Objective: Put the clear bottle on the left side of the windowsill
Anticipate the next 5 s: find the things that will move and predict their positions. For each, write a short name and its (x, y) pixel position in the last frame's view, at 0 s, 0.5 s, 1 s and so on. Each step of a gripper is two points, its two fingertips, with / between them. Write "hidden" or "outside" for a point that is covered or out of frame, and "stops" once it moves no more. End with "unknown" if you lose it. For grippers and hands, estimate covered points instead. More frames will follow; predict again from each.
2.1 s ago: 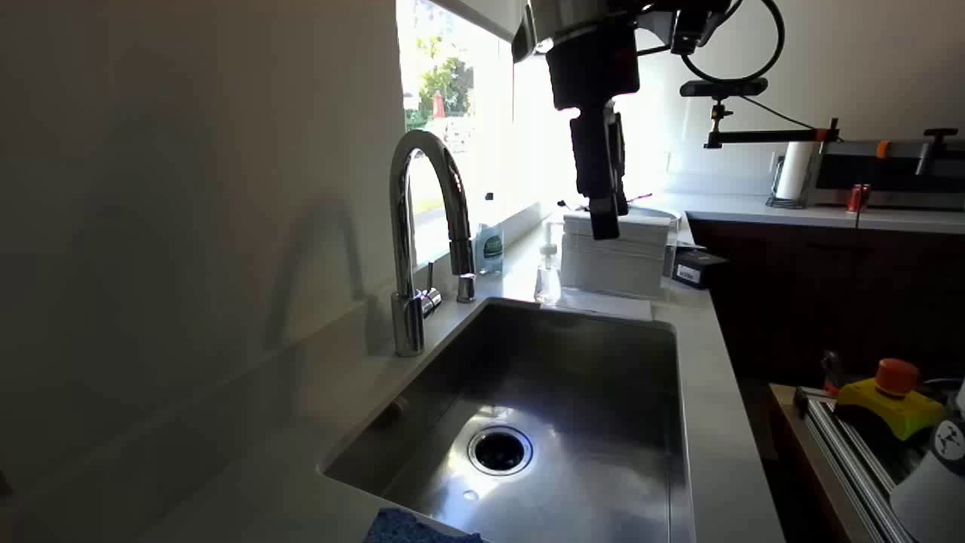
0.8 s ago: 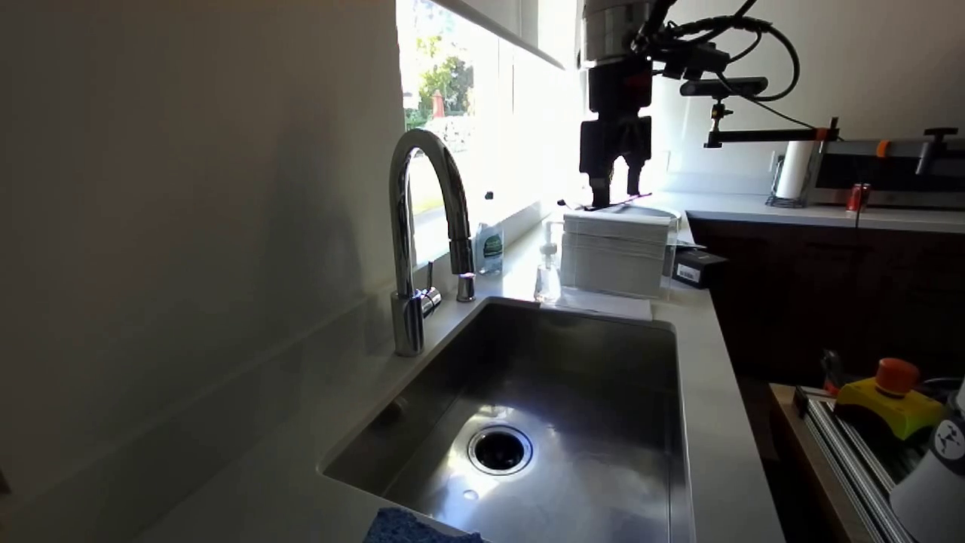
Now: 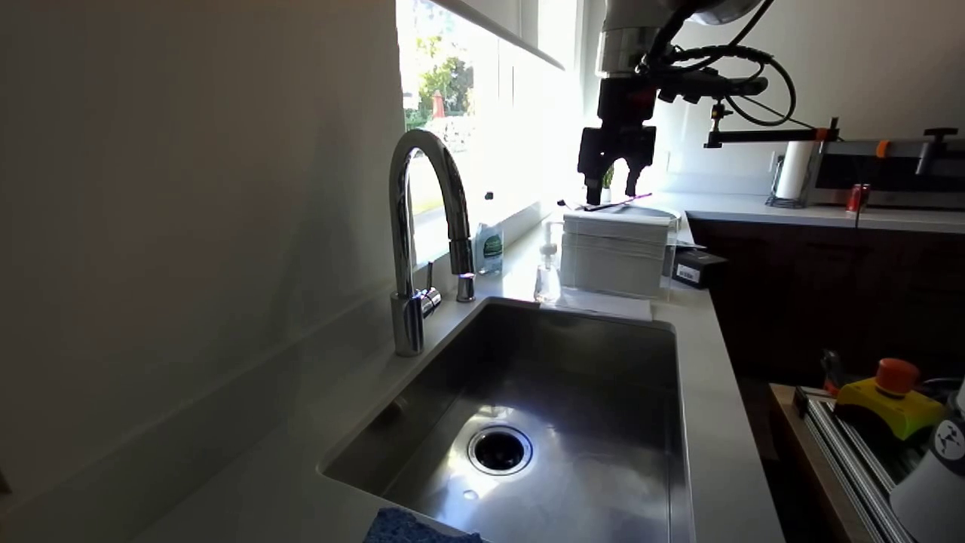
gripper: (628, 196)/(595, 204) (620, 199)/(584, 205) (611, 204)/(578, 211) (613, 203)/(581, 210) (613, 202)/(585, 210) (614, 199)/(589, 207) (600, 203)/(579, 212) (590, 208)/(570, 217) (580, 210)/(561, 219) (568, 214)/(551, 223) (558, 221)/(548, 227)

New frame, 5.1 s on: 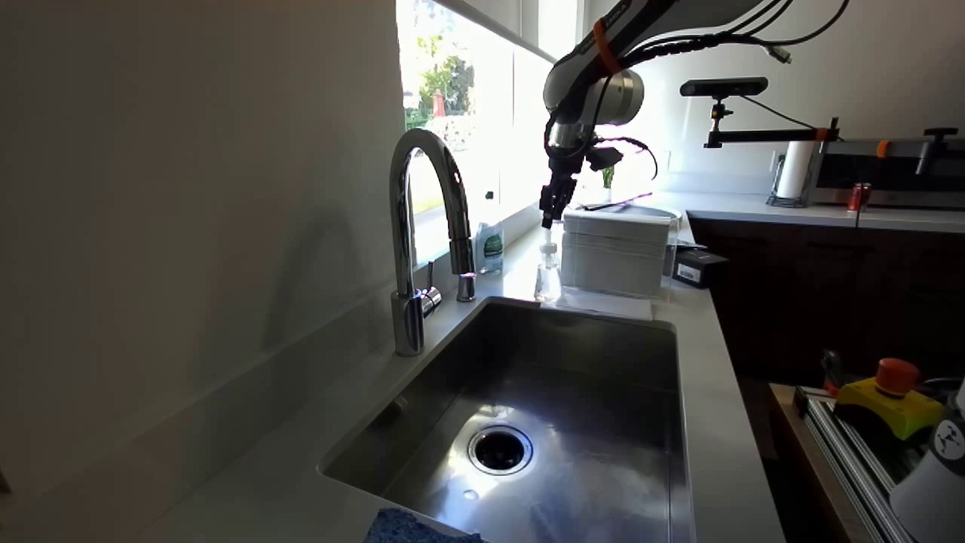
clear pump bottle: (549, 267) (549, 267) (548, 265) (544, 254) (540, 243) (528, 228) (516, 213) (502, 207) (485, 204) (467, 205) (456, 207)
gripper: (556, 222)/(547, 227) (555, 219)/(542, 227) (549, 227)/(545, 230) (550, 227)/(545, 230) (543, 207)/(538, 210) (524, 178)/(518, 180) (518, 175)/(513, 178) (510, 169)/(505, 172) (485, 162)/(482, 166) (467, 166)/(465, 170) (458, 170)/(456, 173)

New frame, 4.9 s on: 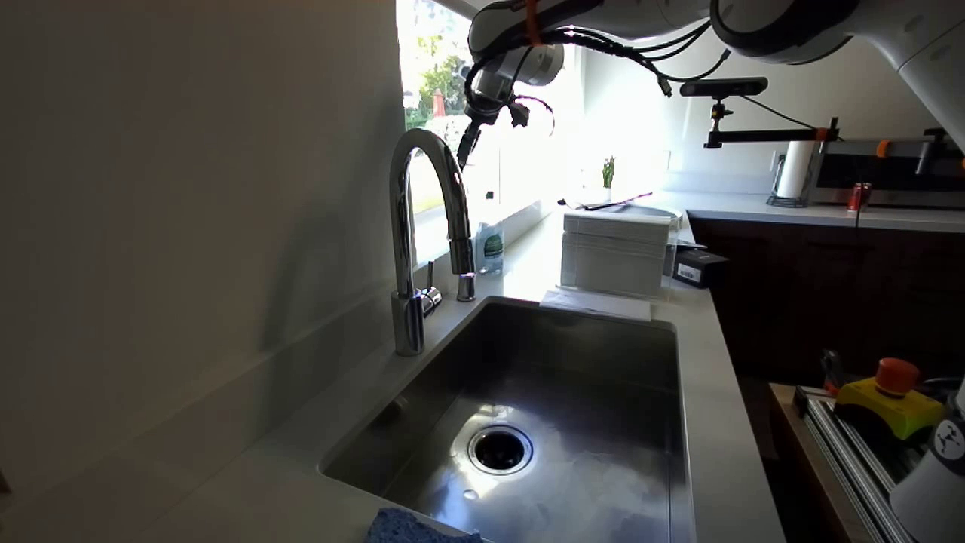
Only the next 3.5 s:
clear pump bottle: (458, 205) (450, 210) (442, 216) stops
gripper: (460, 170)/(458, 173) (451, 173)/(449, 176) (444, 179)/(442, 182) (442, 179)/(440, 182) (442, 174)/(437, 181) (443, 170)/(436, 180) (444, 166)/(434, 174) (455, 157)/(442, 164)

